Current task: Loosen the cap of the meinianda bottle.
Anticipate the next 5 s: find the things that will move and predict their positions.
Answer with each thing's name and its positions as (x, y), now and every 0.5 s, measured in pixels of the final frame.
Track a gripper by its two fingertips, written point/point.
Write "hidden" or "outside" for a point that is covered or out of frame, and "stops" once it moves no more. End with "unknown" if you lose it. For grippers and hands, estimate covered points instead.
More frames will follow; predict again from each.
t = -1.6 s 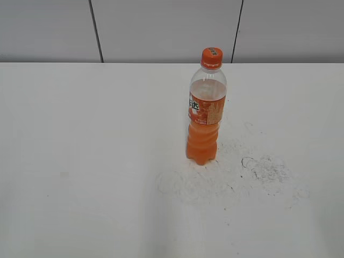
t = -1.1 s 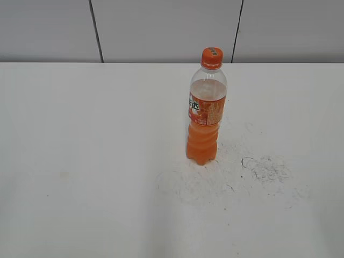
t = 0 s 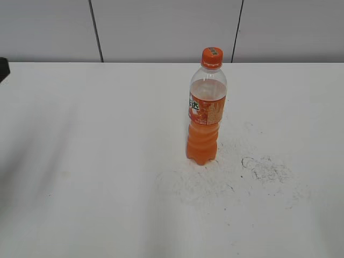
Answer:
robot's left gripper: outside/(9, 66) (55, 96)/(82, 105) (131, 110)/(145, 126) (165, 123)/(169, 139) (170, 126)/(174, 145) (181, 129)/(185, 149) (200, 129)/(204, 150) (212, 126)/(219, 148) (211, 134)/(217, 152) (212, 134)/(217, 153) (214, 136)/(219, 155)

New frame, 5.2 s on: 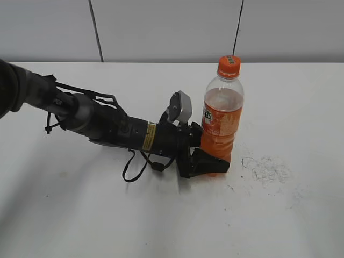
orange soda bottle: (221, 123) (230, 130) stops
orange bottle cap: (229, 65) (240, 73) (240, 73) (240, 73) (240, 73) (242, 73) (246, 72) (245, 73) (244, 73) (244, 74) (241, 75)
robot's left gripper: (226, 145)/(231, 166) (233, 152)/(237, 174) stops
robot's right gripper: outside outside (293, 54)/(312, 64) (230, 31)/(260, 35) (230, 53)/(259, 51) (226, 71)/(255, 70) (230, 78)/(244, 75) (234, 82)/(238, 71) (224, 81)/(247, 72) (230, 78)/(243, 75) (232, 82)/(237, 71)

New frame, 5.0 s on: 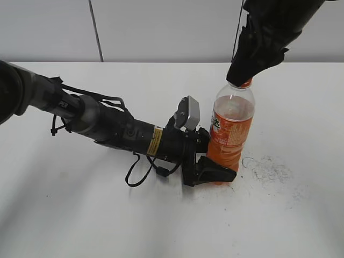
robot's right gripper: (232, 82)/(237, 71) (226, 77)/(245, 76) (233, 81)/(235, 70) (222, 80)/(250, 71) (229, 77)/(242, 74) (228, 82)/(235, 69) (231, 76)/(249, 74) (235, 80)/(237, 69) (225, 77)/(248, 69) (231, 73)/(246, 73) (232, 76)/(243, 70)

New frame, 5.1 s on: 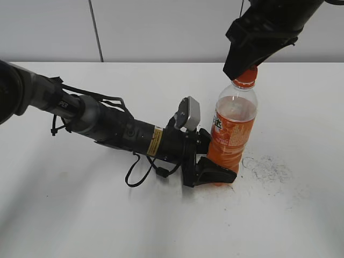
orange bottle cap: (246, 73) (246, 73) (246, 74) (267, 60) (308, 51) (311, 124) (302, 168) (294, 178) stops
robot's left gripper: (234, 155)/(237, 177) (234, 155)/(237, 177) (234, 155)/(237, 177) (234, 155)/(237, 178) (234, 155)/(237, 178) (234, 155)/(237, 178) (234, 155)/(237, 178) (234, 155)/(237, 178) (233, 155)/(237, 179) (216, 153)/(217, 180) (200, 152)/(198, 176)
robot's right gripper: (232, 76)/(243, 70) (233, 77)/(241, 69) (233, 78)/(239, 68) (239, 68)/(246, 60) (299, 44)/(312, 41) (309, 129)/(322, 127) (284, 171)/(297, 172) (280, 175)/(295, 176) (276, 161)/(301, 162) (277, 158)/(302, 160) (277, 158)/(301, 160)

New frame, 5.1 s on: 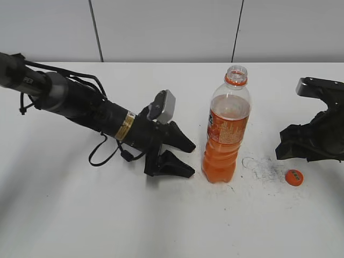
robot's left gripper: (195, 148)/(193, 171) (159, 119)/(163, 142) (95, 115)/(116, 132) (62, 113)/(94, 122) outside/(26, 118) outside outside stops
robot's right gripper: (277, 158)/(301, 160) (278, 155)/(302, 157) (281, 156)/(306, 157) (287, 153)/(312, 155) (313, 157)/(339, 157) outside outside stops

